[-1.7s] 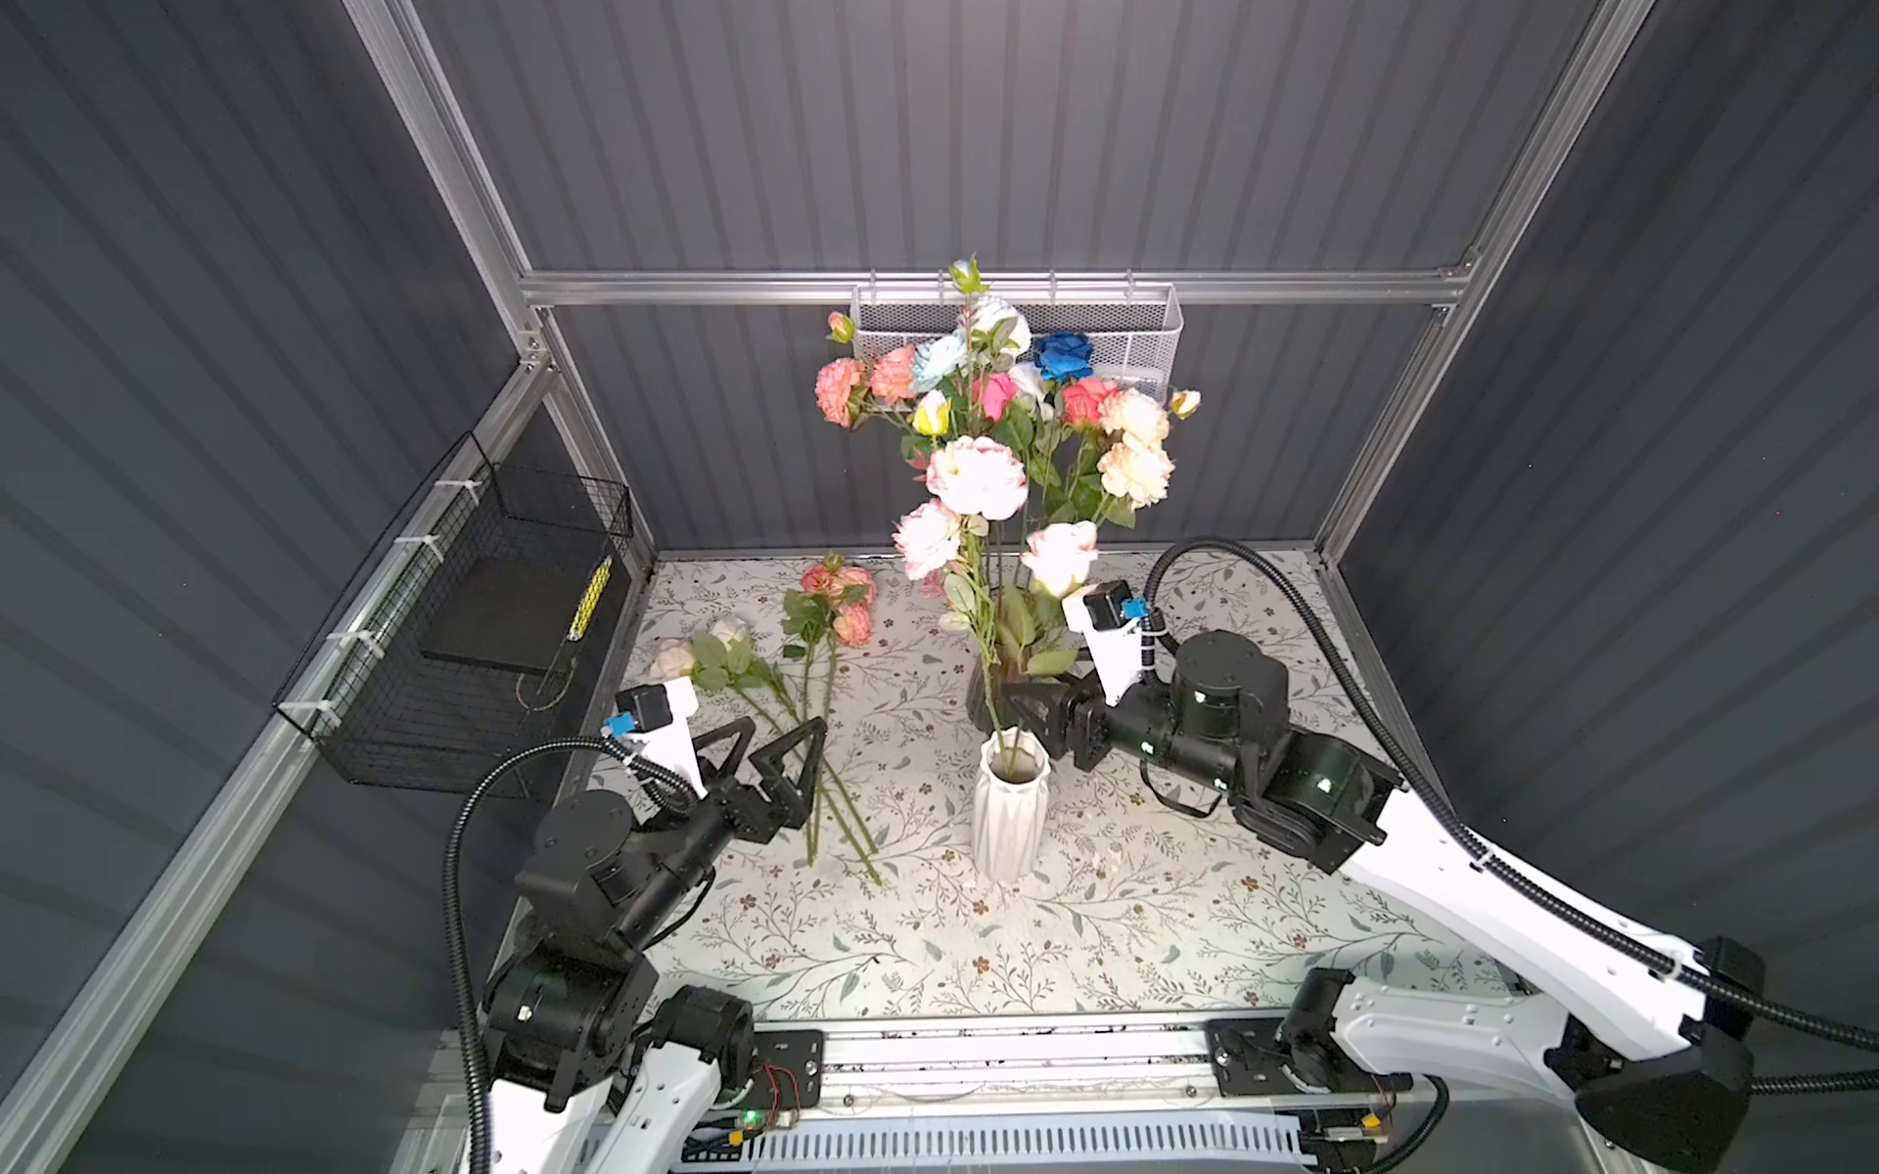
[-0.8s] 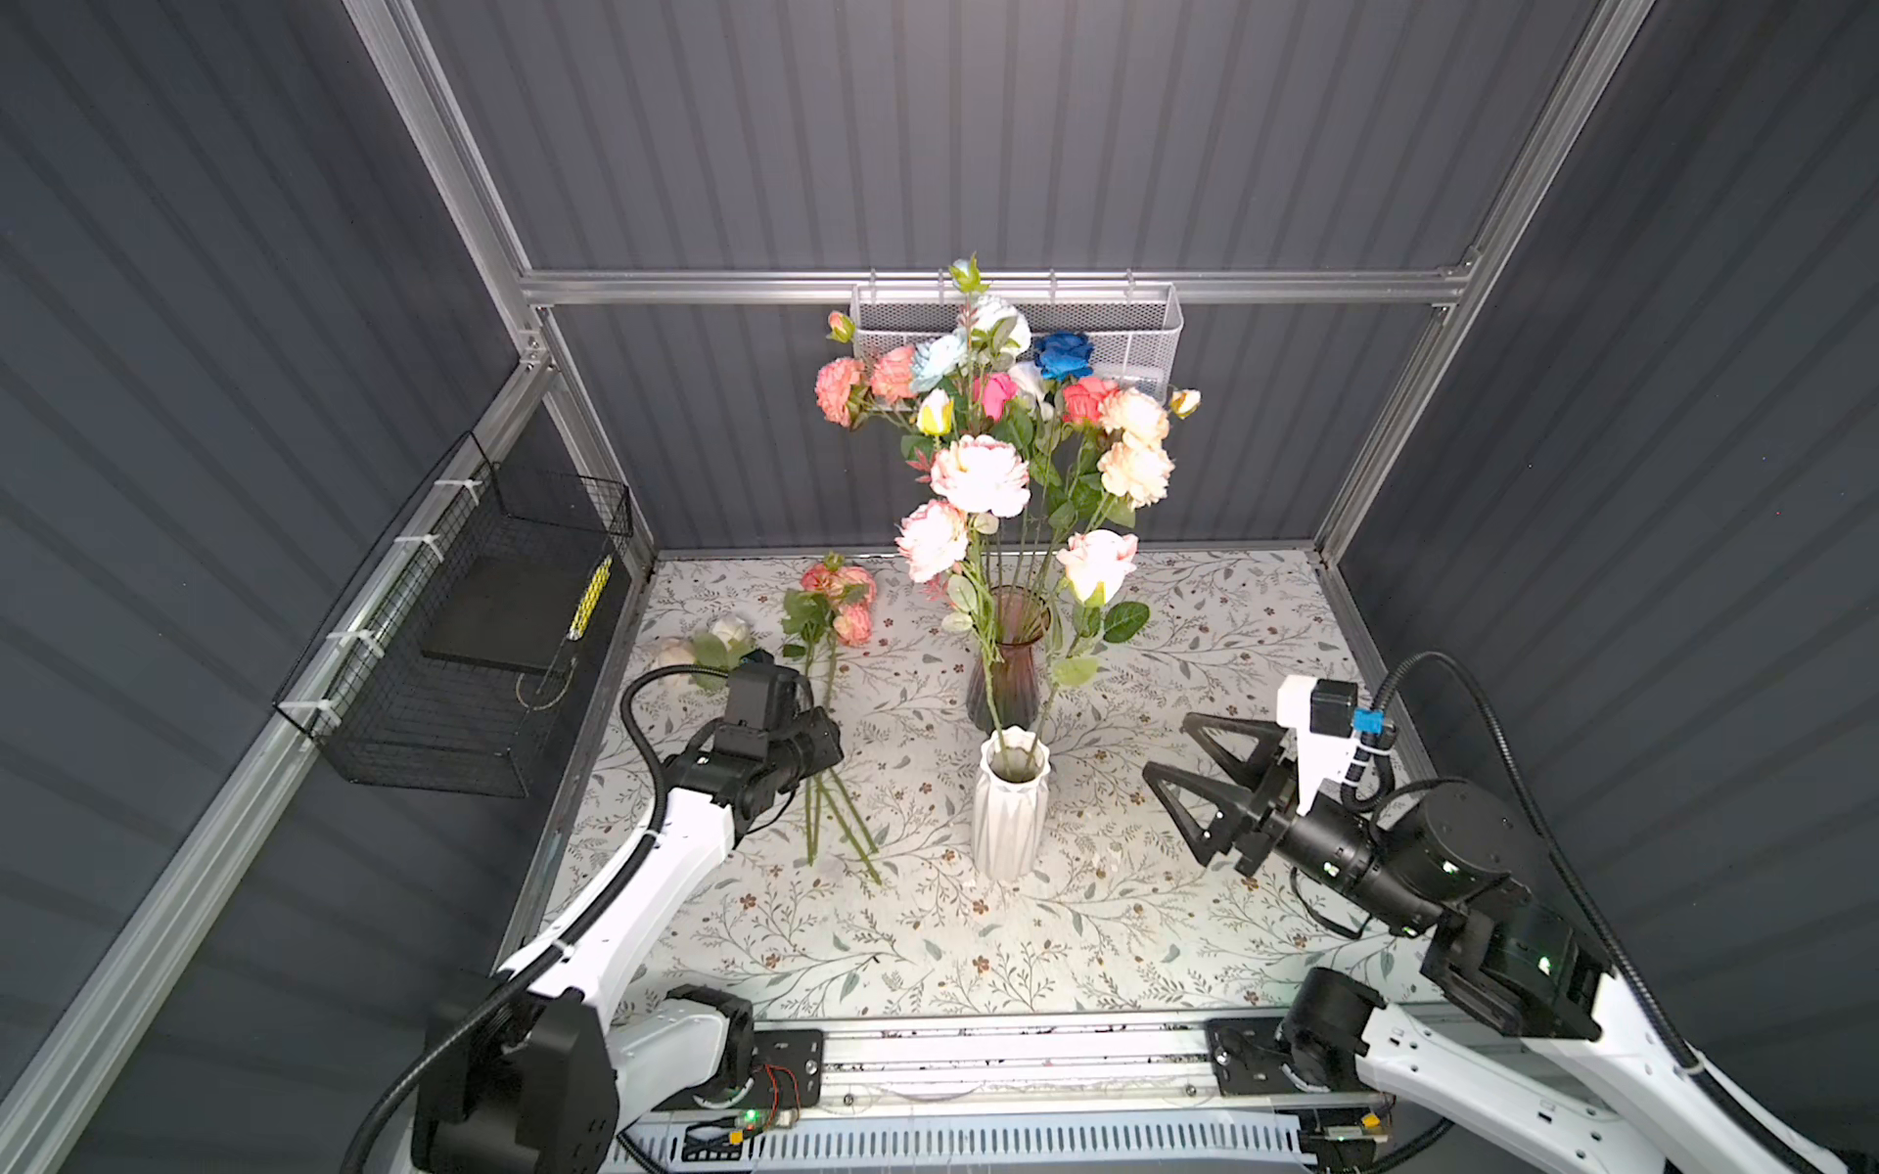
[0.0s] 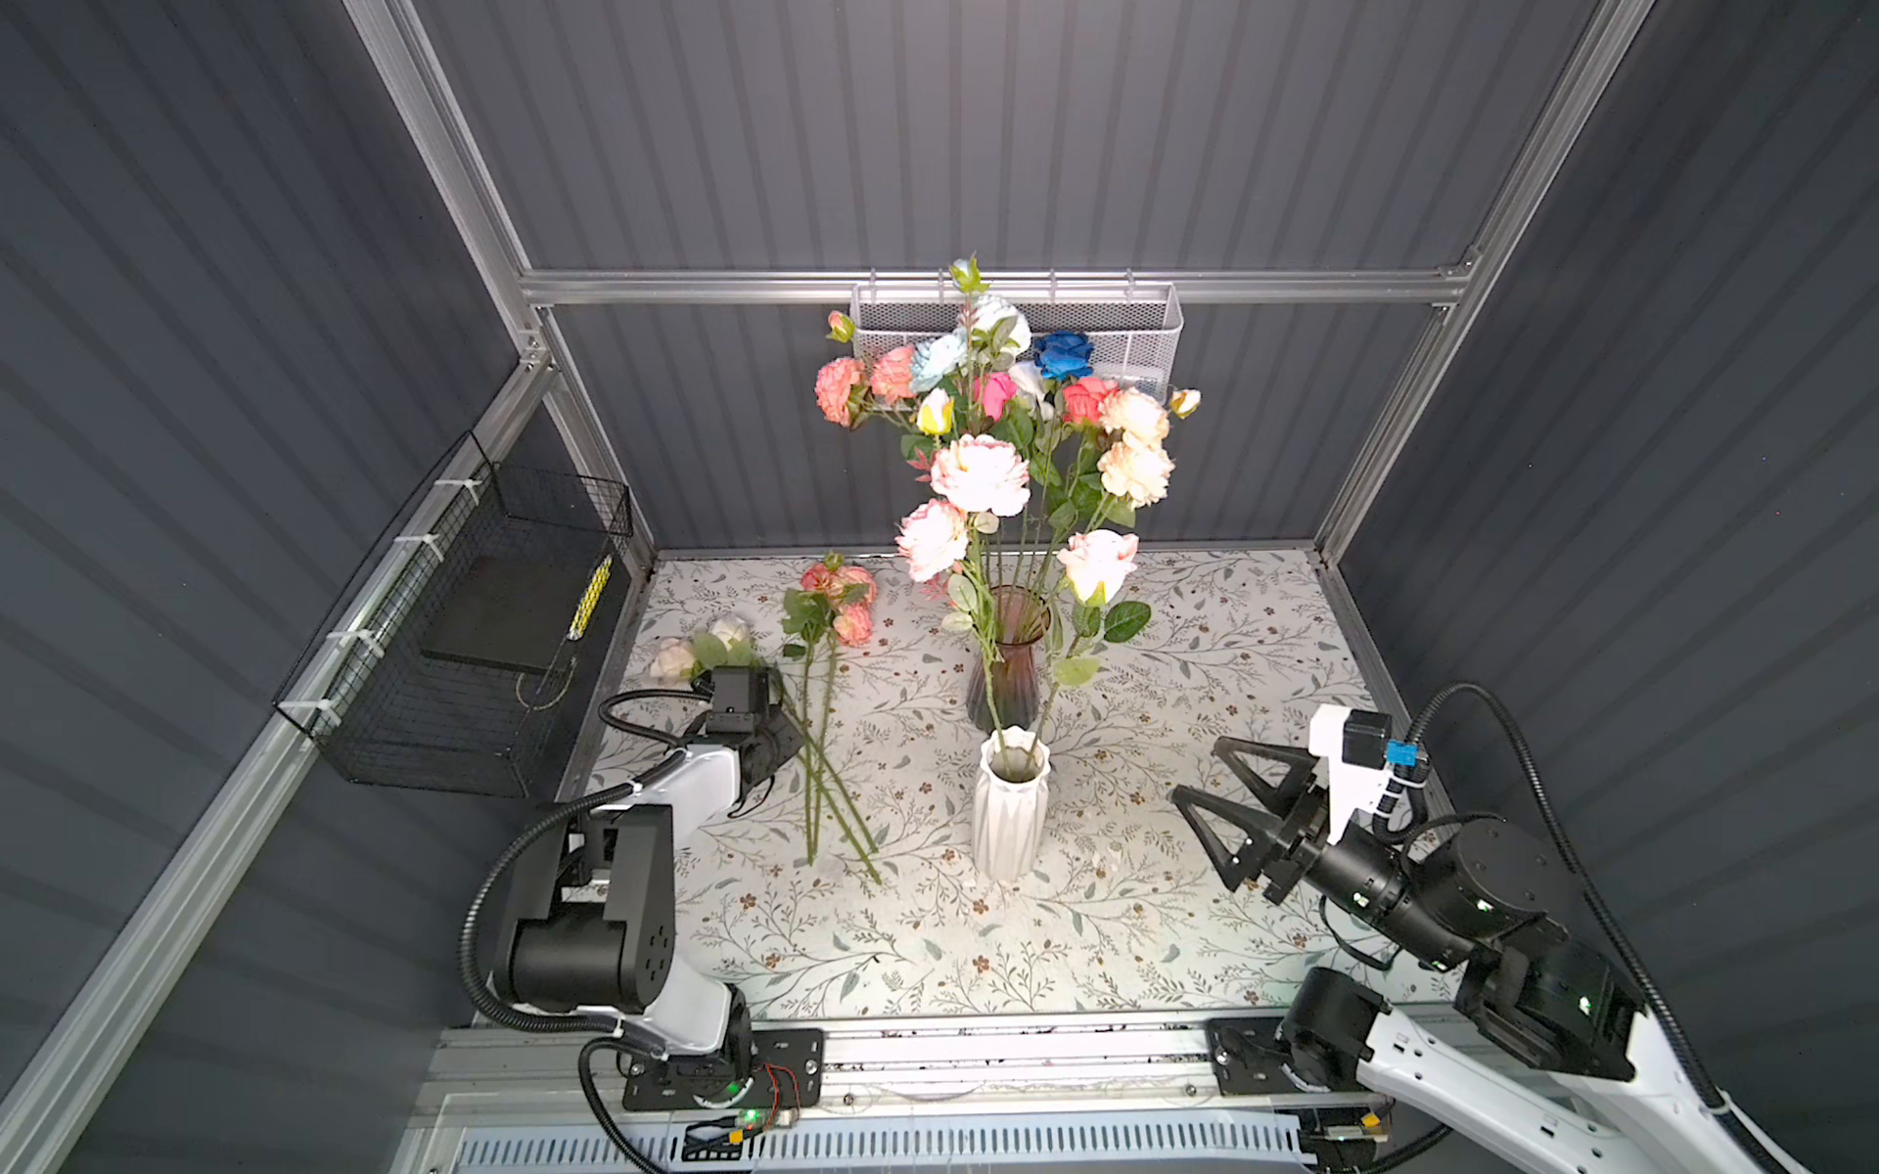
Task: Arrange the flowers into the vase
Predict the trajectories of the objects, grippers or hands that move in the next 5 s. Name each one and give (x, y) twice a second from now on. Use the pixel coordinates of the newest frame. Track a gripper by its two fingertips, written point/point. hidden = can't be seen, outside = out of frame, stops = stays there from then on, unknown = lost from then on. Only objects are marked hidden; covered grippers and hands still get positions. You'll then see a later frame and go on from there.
pale pink rose: (755, 734) (755, 734) (755, 734) (746, 720) (683, 621) (616, 516) (549, 411) (576, 352) (838, 402) (984, 452) (1095, 602)
robot's left gripper: (768, 745)/(781, 733) (779, 735)/(794, 722) (783, 736)/(791, 728) (778, 719)/(779, 718) (744, 673)/(745, 672) (713, 610)/(714, 610) (694, 534)/(695, 534) (718, 472)/(718, 472) (944, 532)/(945, 534) (1013, 569)/(1015, 571) (954, 565)/(1003, 604)
robot's right gripper: (1175, 790)/(1214, 743) (1182, 792)/(1222, 745) (1183, 793)/(1223, 746) (1184, 793)/(1225, 747) (1185, 790)/(1227, 745) (1162, 777)/(1206, 735) (1156, 758)/(1197, 717) (1140, 748)/(1182, 708) (1134, 747)/(1177, 706) (1161, 751)/(1203, 704) (1169, 755)/(1212, 704)

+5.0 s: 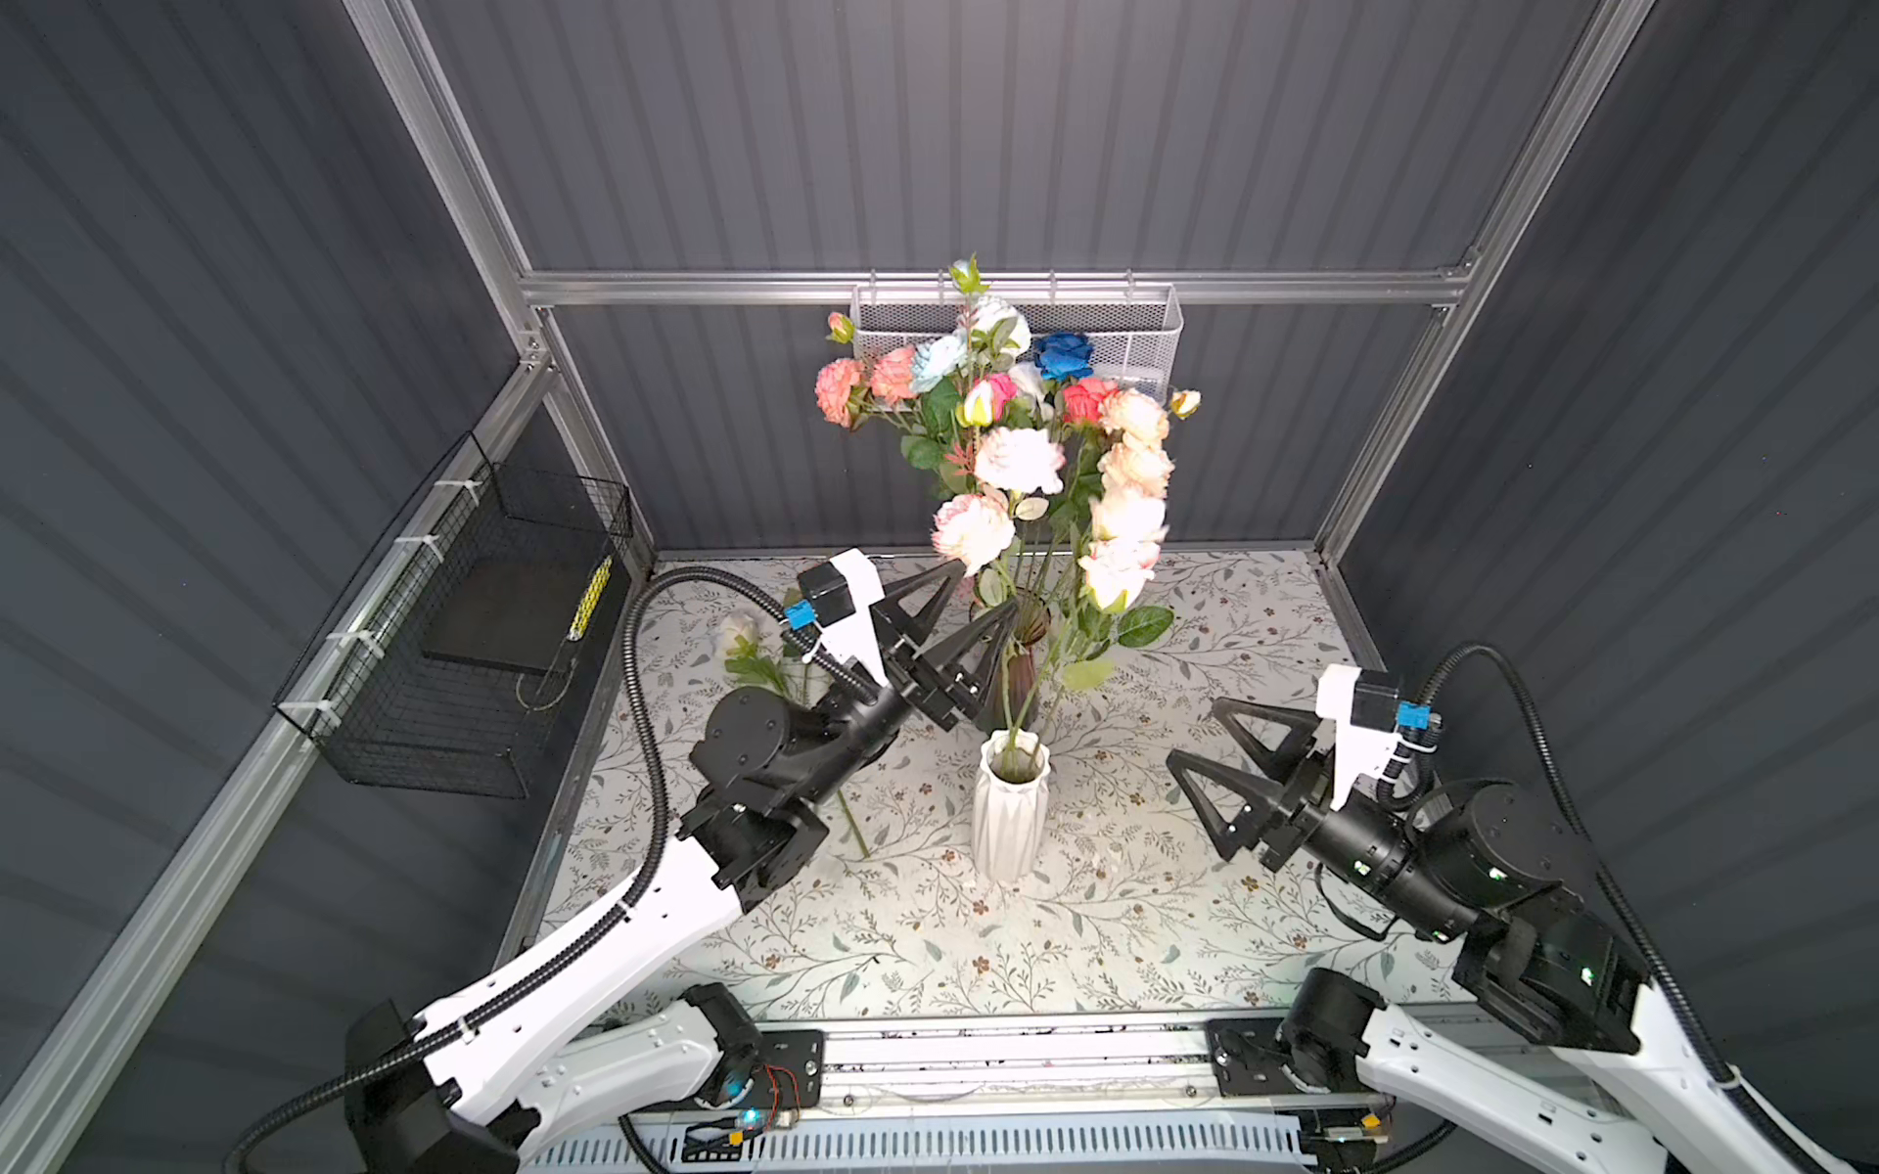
pale pink rose: (1095, 602) (1075, 608) (1061, 610) stops
bluish white rose: (787, 719) (787, 719) (787, 719) (787, 719) (787, 719) (784, 717) (770, 665) (750, 595) (803, 550) (890, 511) (923, 518)
robot's left gripper: (954, 565)/(1003, 604) (872, 596)/(932, 650) (809, 694)/(874, 690) (765, 731)/(789, 713) (778, 713)/(794, 699) (788, 701)/(792, 696) (762, 645)/(764, 644) (771, 600)/(774, 599) (752, 523)/(754, 523) (922, 530)/(923, 531) (973, 542)/(976, 543)
robot's right gripper: (1169, 755)/(1212, 704) (1158, 774)/(1198, 728) (1138, 801)/(1183, 766) (1158, 806)/(1202, 770) (1179, 811)/(1223, 776) (1180, 816)/(1227, 781) (1189, 812)/(1236, 778) (1193, 807)/(1240, 773) (1192, 793)/(1239, 760) (1181, 781)/(1230, 748) (1187, 778)/(1235, 743)

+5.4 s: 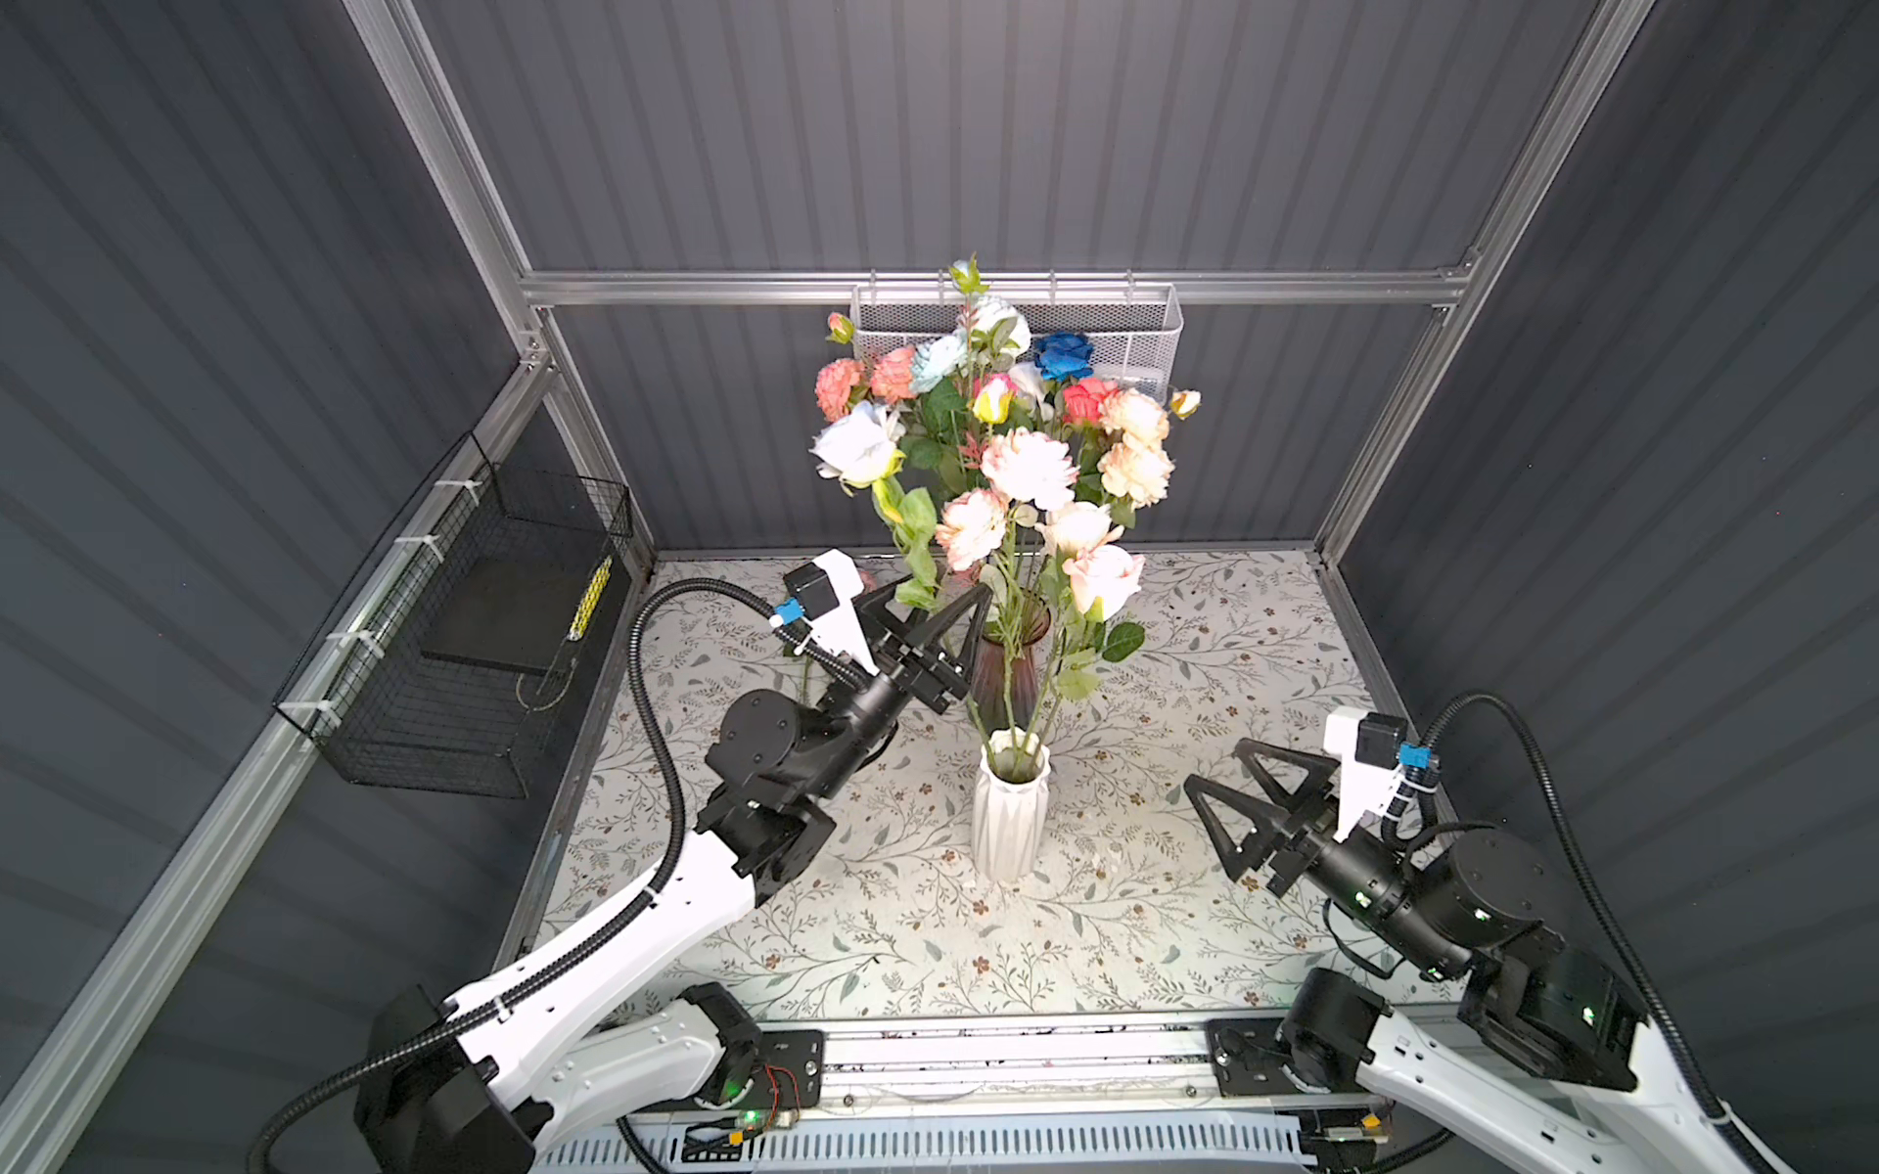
bluish white rose: (910, 558) (951, 569) (925, 637) (942, 674) stops
coral rose: (816, 693) (816, 693) (816, 693) (816, 693) (816, 693) (816, 693) (816, 693) (810, 690) (787, 659) (762, 597) (747, 561)
peach peony spray with bud: (831, 663) (831, 663) (831, 663) (831, 663) (831, 663) (831, 663) (831, 663) (847, 655) (872, 643) stops
robot's left gripper: (934, 566)/(977, 589) (974, 586)/(1018, 610) (952, 663)/(1005, 692) (880, 695)/(955, 729) (814, 735)/(871, 742) (776, 742)/(797, 734) (803, 682)/(819, 676) (796, 683)/(806, 679) (788, 671)/(789, 671) (794, 601)/(796, 600) (751, 613)/(752, 612)
robot's right gripper: (1187, 779)/(1235, 743) (1195, 780)/(1242, 745) (1204, 782)/(1249, 746) (1210, 787)/(1254, 750) (1212, 793)/(1258, 758) (1222, 802)/(1266, 765) (1232, 814)/(1275, 778) (1232, 814)/(1278, 780) (1235, 812)/(1282, 778) (1239, 809)/(1285, 775) (1206, 821)/(1236, 767)

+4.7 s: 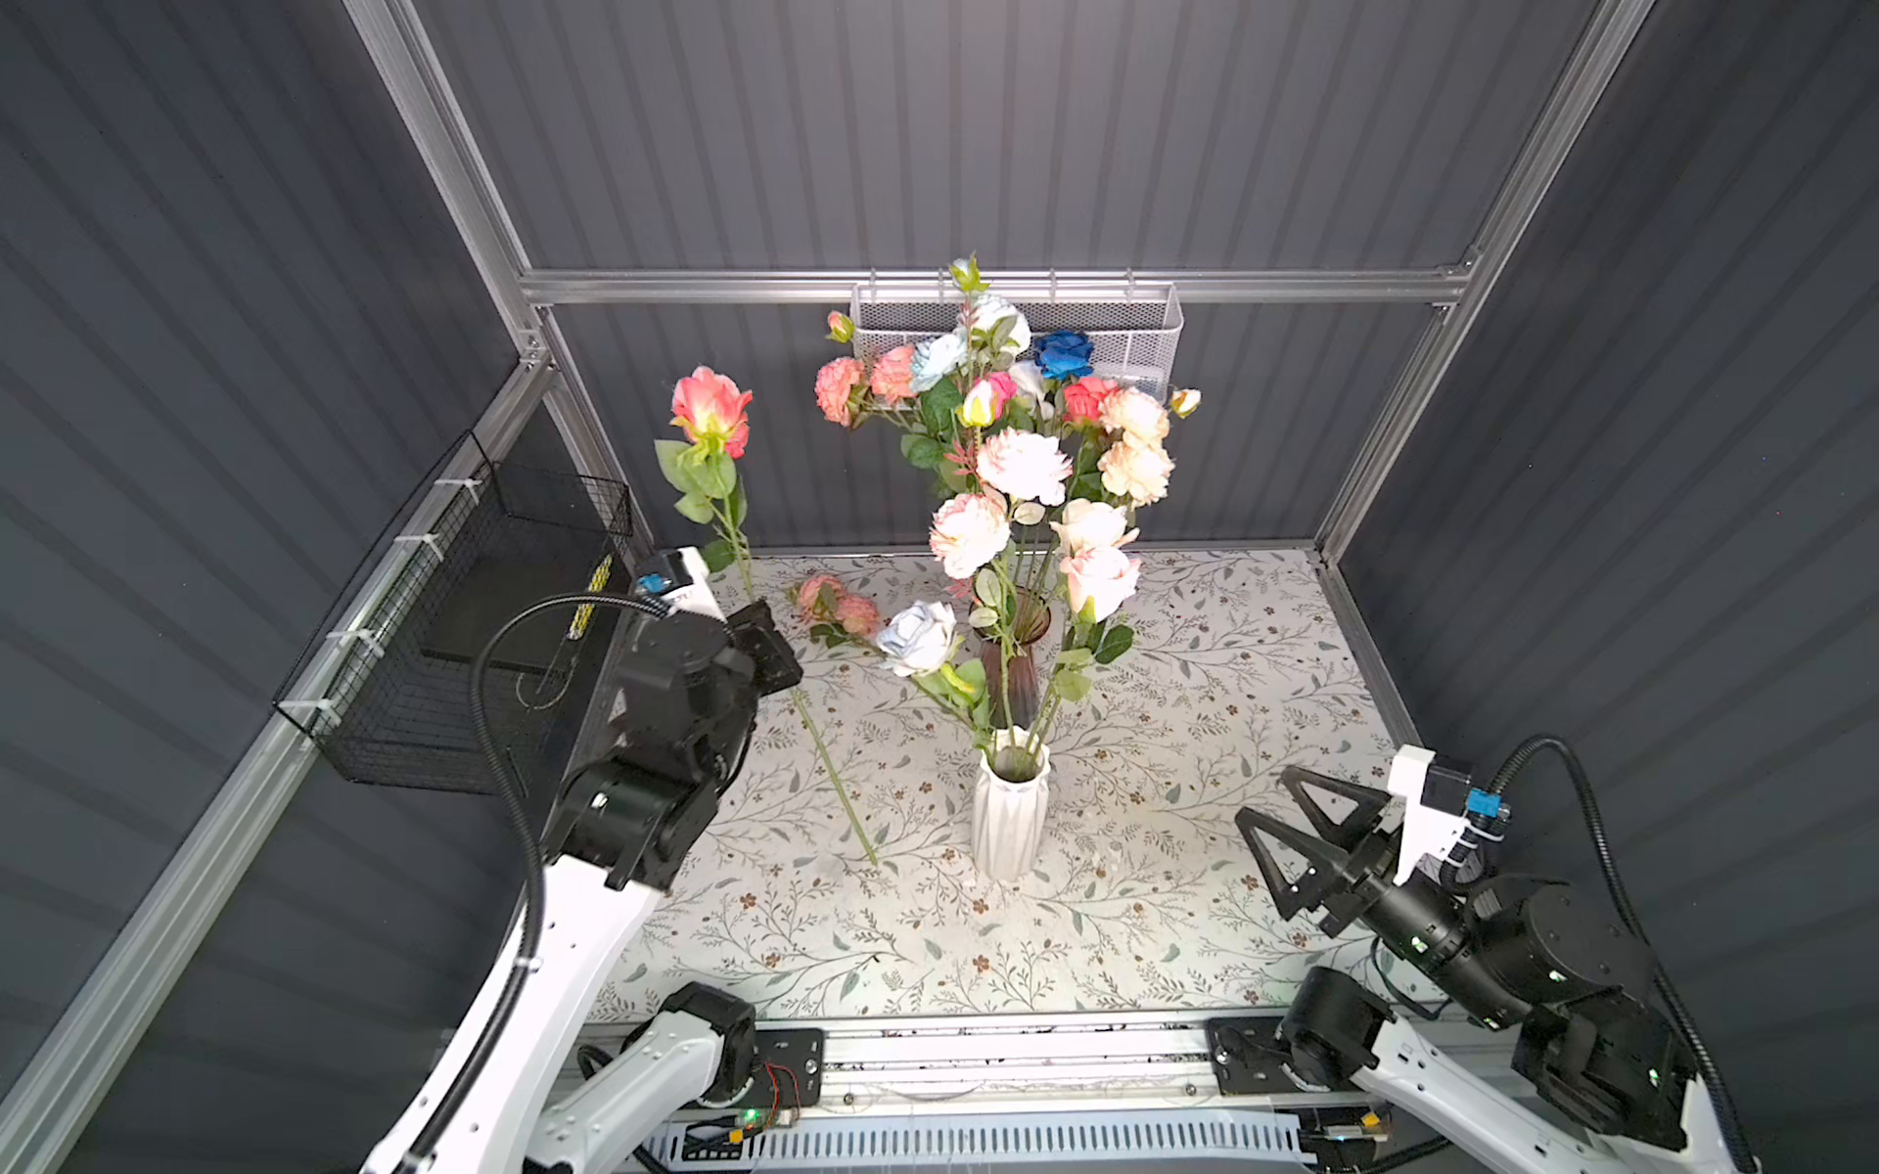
coral rose: (755, 575) (743, 552) (811, 564) (817, 566) (1155, 556) (1209, 534) (1095, 528) (1057, 669) (1113, 669) stops
robot's left gripper: (761, 608)/(762, 608) (761, 621)/(762, 621) (823, 664)/(824, 666) (823, 699)/(824, 701) (777, 649)/(815, 721) (751, 688)/(810, 711) (741, 696)/(804, 713) (741, 699)/(809, 691) (808, 704)/(853, 685) (846, 684)/(875, 665) (912, 656)/(932, 641)
robot's right gripper: (1238, 811)/(1281, 771) (1175, 836)/(1186, 773) (943, 867)/(953, 780) (810, 836)/(817, 802) (930, 786)/(931, 780) (1078, 669)/(1082, 664) (1026, 683)/(1035, 673) (1036, 736)/(1078, 686) (1108, 789)/(1138, 733) (1191, 810)/(1211, 750) (1228, 821)/(1248, 763)

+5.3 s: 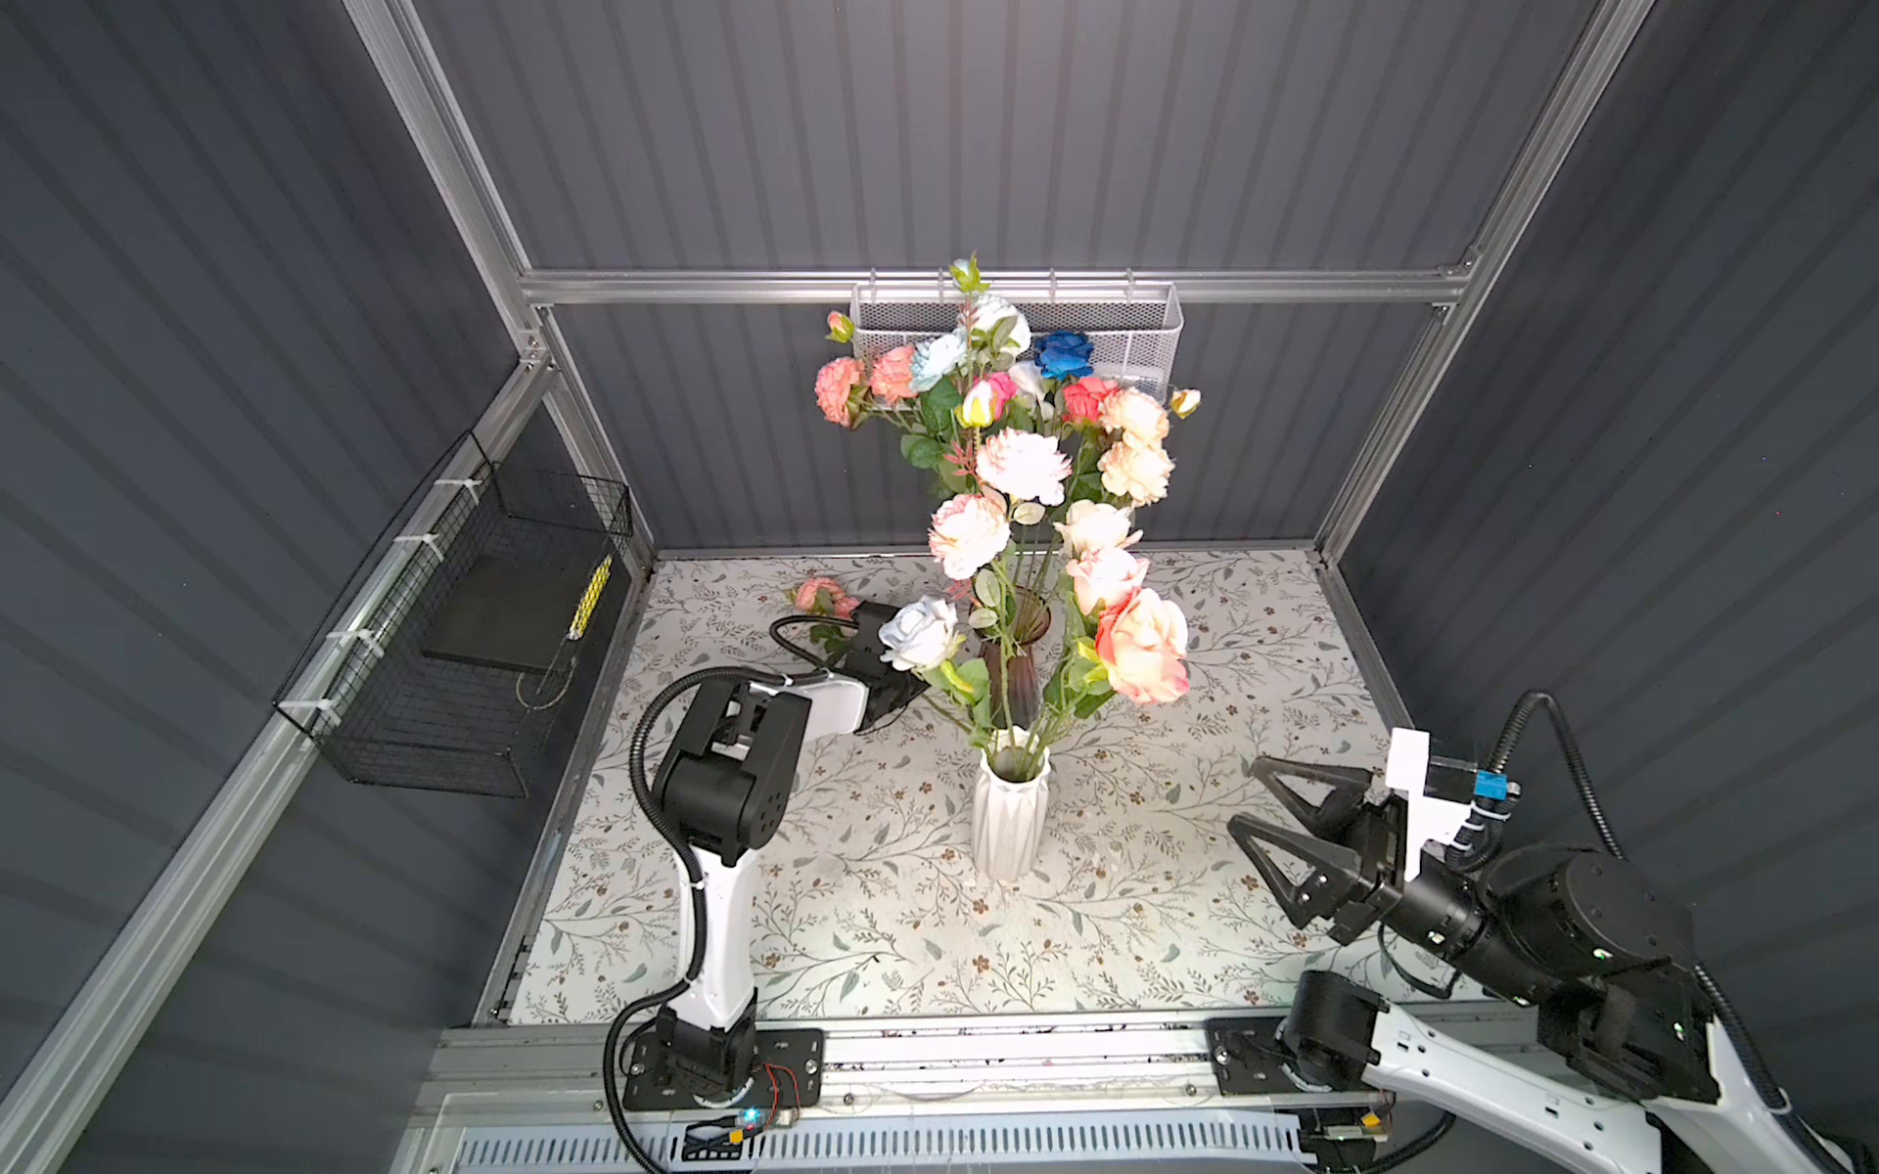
peach peony spray with bud: (866, 649) (838, 679) (823, 694) (819, 697) (809, 693) (787, 653) (764, 558) (772, 449) (909, 421) (1006, 444) (1025, 544)
robot's left gripper: (919, 667)/(939, 651) (831, 724)/(855, 708) (804, 707)/(834, 697) (808, 702)/(824, 699) (815, 699)/(817, 698) (801, 654)/(803, 653) (777, 636)/(779, 635) (813, 548)/(814, 549) (940, 544)/(941, 546) (1003, 556)/(1004, 557) (1004, 559)/(1033, 580)
robot's right gripper: (1229, 820)/(1251, 763) (1237, 824)/(1259, 768) (1238, 824)/(1259, 769) (1239, 826)/(1258, 770) (1240, 826)/(1259, 770) (1256, 821)/(1278, 766) (1241, 809)/(1264, 752) (1216, 787)/(1240, 730) (1218, 774)/(1245, 716) (1232, 776)/(1259, 715) (1247, 779)/(1272, 715)

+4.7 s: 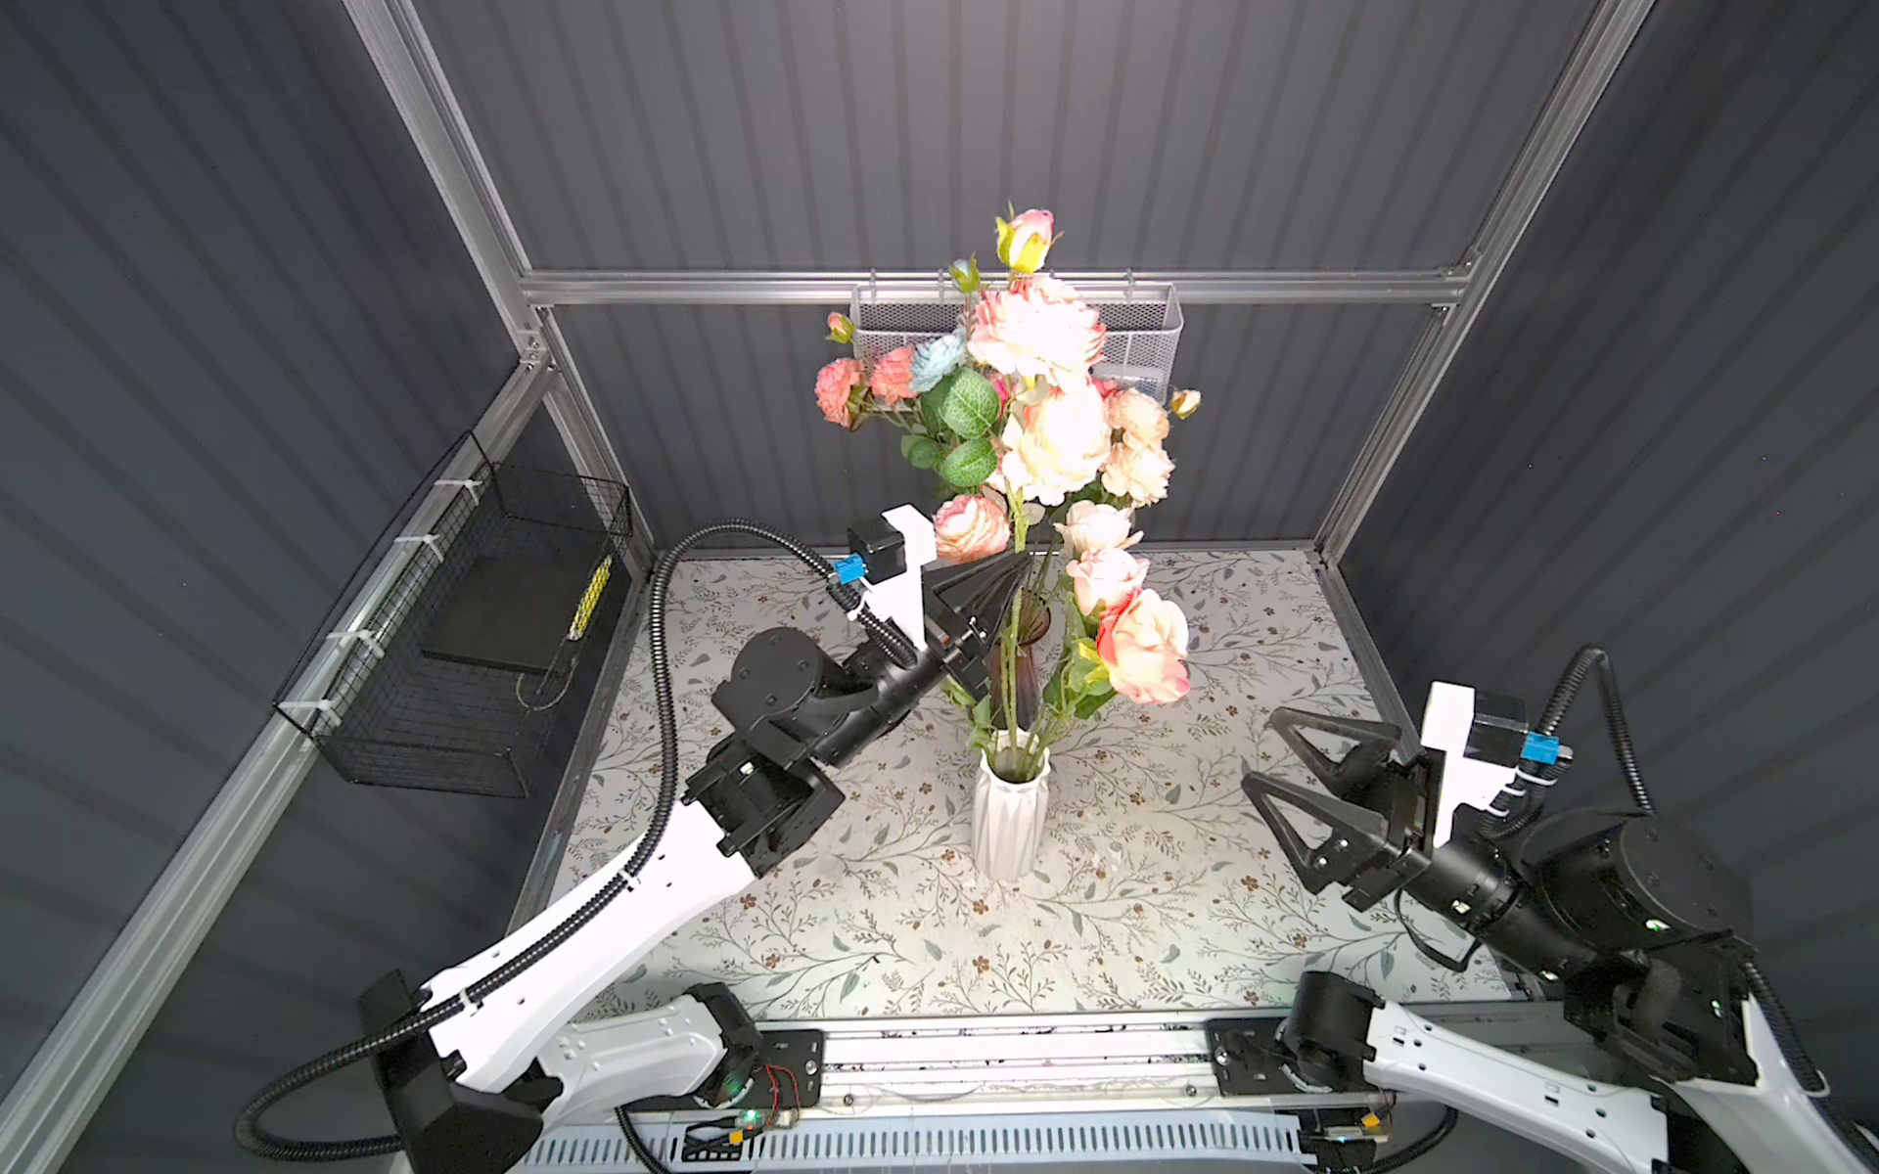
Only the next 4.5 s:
peach peony spray with bud: (1016, 452) (1030, 606) (1028, 634) stops
robot's left gripper: (1014, 552)/(1016, 554) (988, 553)/(1038, 592) (885, 540)/(958, 610) (766, 659)/(846, 683) (715, 722)/(801, 693) (689, 721)/(762, 694) (712, 725)/(780, 712) stops
robot's right gripper: (1244, 777)/(1269, 714) (1246, 780)/(1273, 715) (1248, 789)/(1283, 717) (1181, 808)/(1240, 767) (1194, 798)/(1265, 778) (1203, 788)/(1279, 779) (1201, 771)/(1282, 763) (1242, 691)/(1329, 705) (1224, 711)/(1297, 718) (1219, 693)/(1289, 698)

